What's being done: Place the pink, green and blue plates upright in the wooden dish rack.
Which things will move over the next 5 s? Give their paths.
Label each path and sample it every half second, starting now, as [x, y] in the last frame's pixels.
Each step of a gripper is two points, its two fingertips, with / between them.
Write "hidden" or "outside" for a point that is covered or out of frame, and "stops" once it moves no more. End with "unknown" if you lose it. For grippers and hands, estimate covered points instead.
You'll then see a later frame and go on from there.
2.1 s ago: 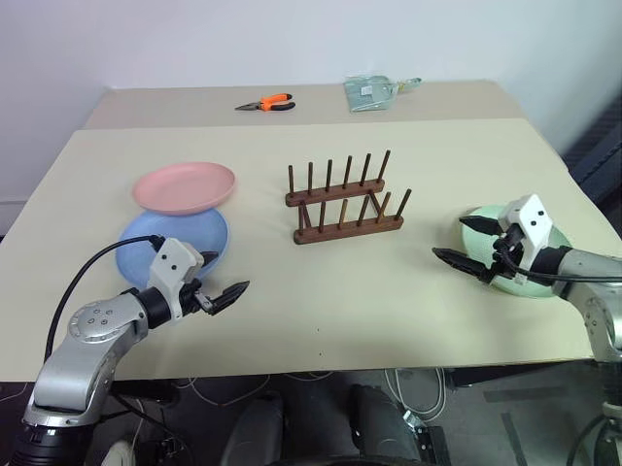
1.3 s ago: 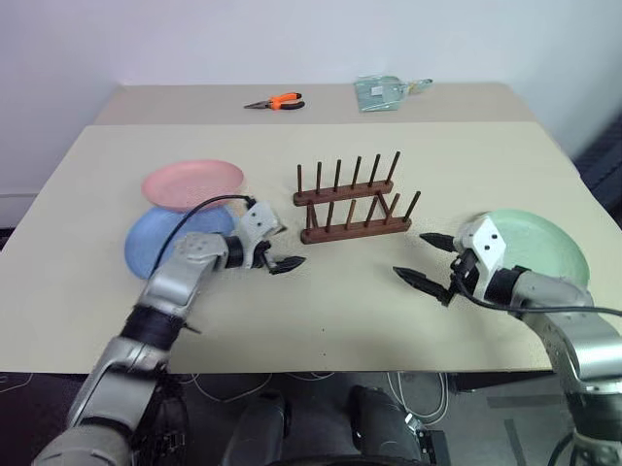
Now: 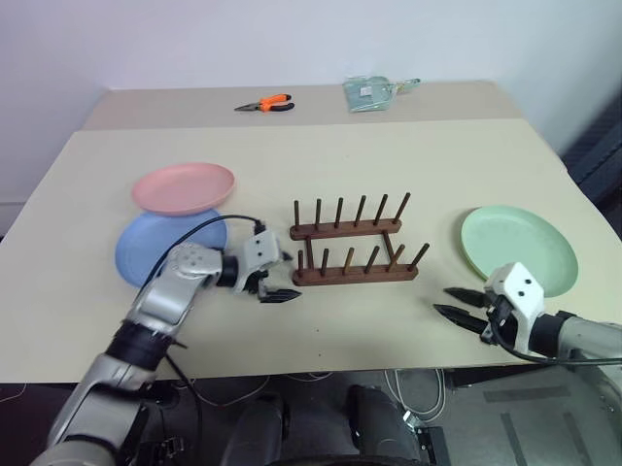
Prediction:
wooden dish rack: [355, 247] [355, 235] [356, 220] [357, 215] stops
pink plate: [186, 187] [186, 187] [186, 187] [187, 187] [190, 185] [222, 154] [357, 116] [407, 95] [455, 87] [433, 139] [426, 176]
left gripper: [293, 257]/[302, 293] [288, 268]/[297, 288] [295, 258]/[306, 273] [250, 213]/[271, 228] [201, 203]/[211, 212] [190, 179]/[196, 185] [280, 126]/[288, 131] [239, 127]/[262, 131] [263, 195]/[287, 213] [289, 239]/[307, 263] [301, 245]/[318, 270]
right gripper: [443, 289]/[432, 306] [419, 282]/[412, 293] [407, 257]/[394, 276] [402, 240]/[377, 274] [397, 236]/[373, 272] [392, 219]/[372, 261] [364, 153]/[351, 203] [415, 126]/[396, 148] [459, 94]/[450, 94] [455, 126]/[444, 127] [500, 153]/[472, 161]

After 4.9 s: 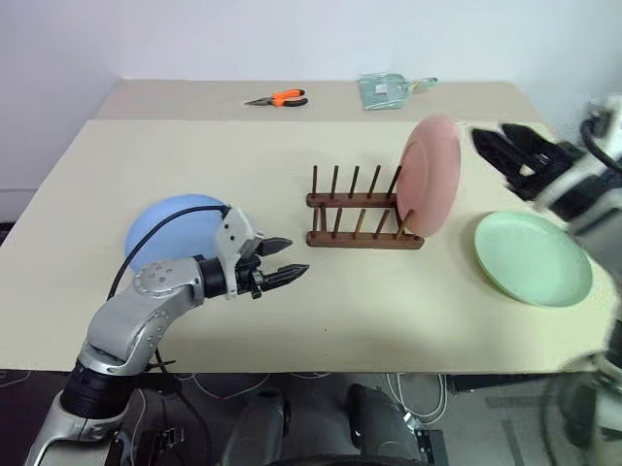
pink plate: [429, 176] [416, 177] stops
green plate: [524, 253] [524, 253] [538, 206] [517, 125] [448, 142] [379, 160] [366, 173] stops
blue plate: [174, 243] [174, 243] [174, 243] [174, 243] [174, 243] [174, 243] [173, 242] [172, 241] [195, 208] [243, 128] [261, 127]
left gripper: [293, 242]/[310, 266] [335, 257]/[349, 287] [327, 257]/[341, 286] [308, 253]/[323, 280] [291, 248]/[307, 273] [274, 244]/[291, 266] [227, 240]/[246, 262] [164, 247]/[175, 256] [141, 211]/[148, 216] [182, 109]/[188, 112] [198, 127]/[210, 131]
right gripper: [501, 125]/[472, 129] [497, 266]/[469, 287] [506, 221]/[495, 228] [491, 130]/[484, 132] [433, 127]/[426, 129] [375, 125]/[367, 126] [360, 132]/[338, 148] [327, 146]/[304, 194] [304, 159]/[287, 220] [270, 174]/[267, 215] [265, 177]/[266, 184]

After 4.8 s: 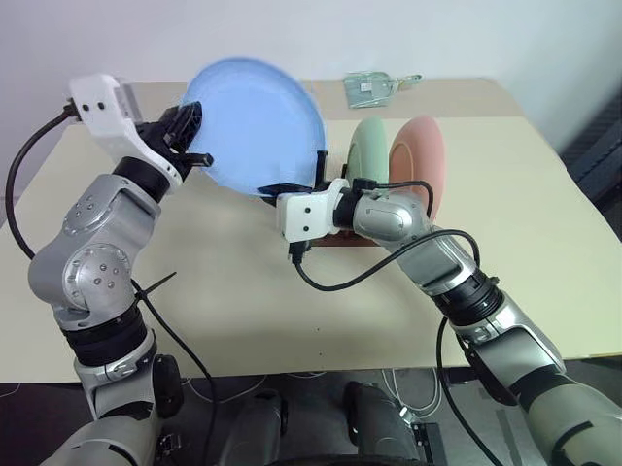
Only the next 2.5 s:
blue plate: [253, 127] [275, 128] [296, 128] [311, 144] [313, 159] [314, 175]
left gripper: [192, 103]/[201, 104] [207, 162]/[223, 171] [222, 222]/[246, 238] [225, 244]/[253, 263] [221, 240]/[248, 259] [216, 236]/[244, 254]
right gripper: [258, 188]/[260, 197] [277, 160]/[275, 165] [296, 131]/[290, 132] [339, 139]/[329, 141] [413, 174]/[398, 183] [488, 210]/[467, 225]

